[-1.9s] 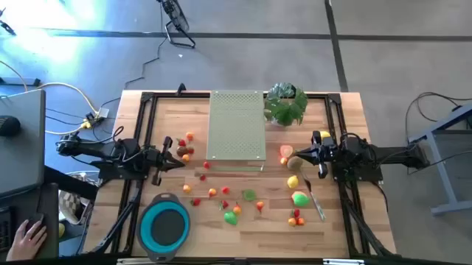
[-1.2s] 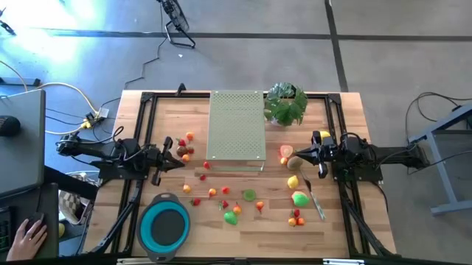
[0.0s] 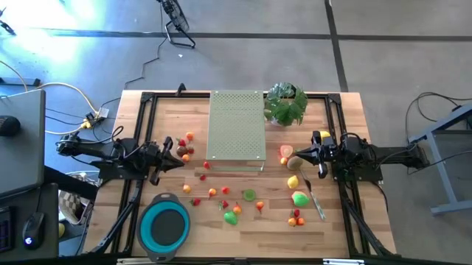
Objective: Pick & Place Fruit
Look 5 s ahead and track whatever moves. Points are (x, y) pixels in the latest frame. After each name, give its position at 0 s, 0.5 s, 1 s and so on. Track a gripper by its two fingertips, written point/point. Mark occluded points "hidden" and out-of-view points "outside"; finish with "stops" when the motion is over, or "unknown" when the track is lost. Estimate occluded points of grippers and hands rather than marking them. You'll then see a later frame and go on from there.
robot's left gripper: (184, 167)/(184, 167) (183, 157)/(183, 157) (182, 150)/(182, 150) (187, 145)/(187, 145) (193, 147)/(193, 147) stops
robot's right gripper: (296, 154)/(296, 154) (298, 150)/(298, 150) (293, 145)/(293, 145) (291, 142)/(291, 142) (292, 154)/(292, 154) (288, 153)/(288, 153) (283, 154)/(283, 154) (288, 158)/(288, 158) (293, 161)/(293, 161) (293, 163)/(293, 163) (291, 169)/(293, 162)

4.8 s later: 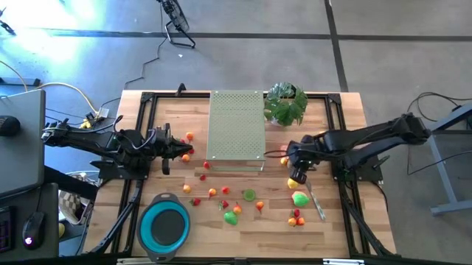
robot's left gripper: (192, 147)/(192, 147) (192, 147)/(192, 147) (192, 148)/(192, 148) (192, 147)/(192, 147) (192, 147)/(192, 147) (192, 147)/(192, 147) (192, 148)/(192, 148) (191, 153)/(191, 153) (191, 156)/(191, 156) (191, 159)/(191, 159) (196, 166)/(196, 166)
robot's right gripper: (293, 166)/(293, 164) (293, 172)/(295, 158) (295, 167)/(295, 154) (295, 171)/(294, 158) (294, 171)/(294, 158) (287, 168)/(287, 155) (271, 162)/(273, 150) (271, 162)/(272, 158) (265, 162)/(265, 162) (253, 143)/(254, 143) (246, 136)/(246, 136)

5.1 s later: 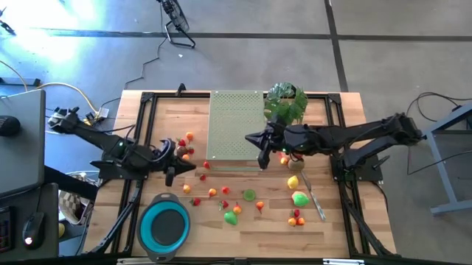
robot's left gripper: (196, 168)/(196, 168) (193, 181)/(193, 181) (188, 209)/(188, 209) (182, 231)/(182, 231) (185, 238)/(185, 238) (172, 241)/(172, 241) (175, 243)/(175, 243) (172, 242)/(176, 245) (172, 238)/(183, 244) (178, 239)/(189, 243) (182, 242)/(193, 246)
robot's right gripper: (246, 138)/(246, 138) (247, 142)/(247, 142) (251, 141)/(251, 141) (251, 143)/(251, 143) (251, 143)/(251, 143) (251, 145)/(251, 144) stops

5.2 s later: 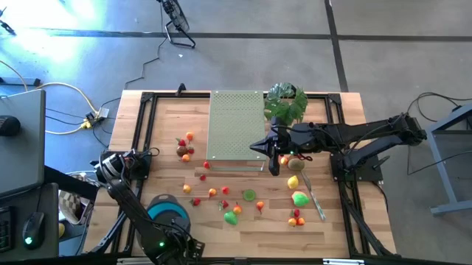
blue and gray colander: (164, 227) (162, 228) (160, 229) (165, 228) (170, 223) (184, 208) (197, 180) (206, 136) (211, 99) (224, 80) (233, 87)
robot's left gripper: (181, 242)/(192, 246) (185, 242)/(187, 242) (184, 241)/(185, 242) (181, 236)/(182, 236) (182, 234)/(182, 234) (197, 222)/(198, 222) (204, 192)/(204, 193) (209, 146)/(209, 147) (211, 112)/(211, 112) (224, 101)/(224, 101) (230, 108)/(230, 108)
robot's right gripper: (251, 147)/(251, 147) (251, 147)/(251, 147) (250, 147)/(251, 147) (250, 147)/(251, 147) (251, 147)/(251, 147) (255, 146)/(255, 146) (269, 153)/(269, 153) (278, 154)/(278, 154) (278, 142)/(278, 142) (280, 138)/(280, 138) (280, 138)/(280, 138)

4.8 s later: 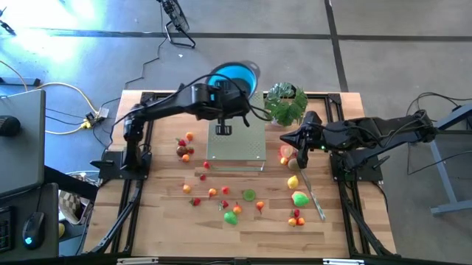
blue and gray colander: (232, 85) (235, 91) (238, 98) (237, 100) stops
robot's left gripper: (229, 106)/(229, 107) (232, 112)/(232, 112) (234, 118)/(234, 119) (234, 121)/(234, 122) (234, 120)/(234, 124) (234, 118)/(234, 129) (236, 118)/(236, 129) (235, 117)/(236, 127) (243, 129)/(243, 141) (246, 145)/(244, 158) (241, 151)/(240, 164)

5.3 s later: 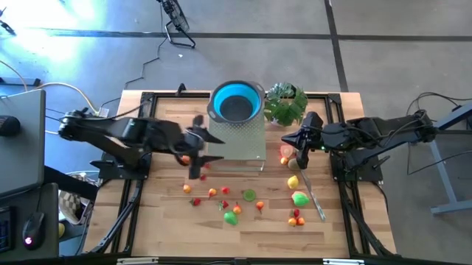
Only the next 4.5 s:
robot's left gripper: (223, 143)/(223, 156) (192, 133)/(192, 146) (173, 130)/(172, 142) (173, 131)/(172, 143) (173, 131)/(172, 142) (172, 127)/(172, 137) stops
robot's right gripper: (282, 139)/(282, 139) (281, 137)/(281, 137) (281, 136)/(281, 135) (281, 137)/(281, 137) (281, 140)/(281, 140) (279, 143)/(279, 143) (283, 145)/(283, 145) (293, 151)/(293, 151) (294, 157)/(294, 157) (299, 161)/(299, 161)

